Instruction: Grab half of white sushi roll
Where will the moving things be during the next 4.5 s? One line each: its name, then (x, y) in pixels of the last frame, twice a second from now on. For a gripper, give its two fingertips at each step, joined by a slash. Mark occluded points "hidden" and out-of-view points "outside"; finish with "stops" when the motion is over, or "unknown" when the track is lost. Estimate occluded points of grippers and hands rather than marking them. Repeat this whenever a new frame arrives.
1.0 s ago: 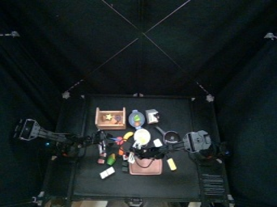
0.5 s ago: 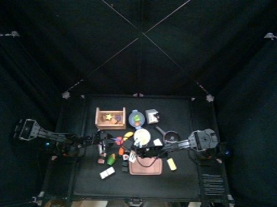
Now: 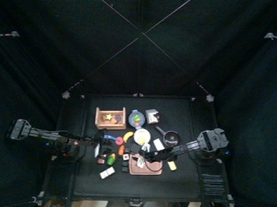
robot's left gripper: (114, 145)/(114, 153) (115, 153)/(112, 161) (111, 154)/(111, 162) (107, 154)/(109, 163) (104, 164)/(107, 174) (103, 166)/(108, 176) (105, 168)/(110, 178) (105, 168)/(109, 177) (108, 166)/(113, 176) (110, 167)/(113, 175)
robot's right gripper: (133, 160)/(136, 151) (141, 161)/(144, 152) (145, 160)/(149, 152) (149, 159)/(153, 152) (152, 158)/(156, 150) stops

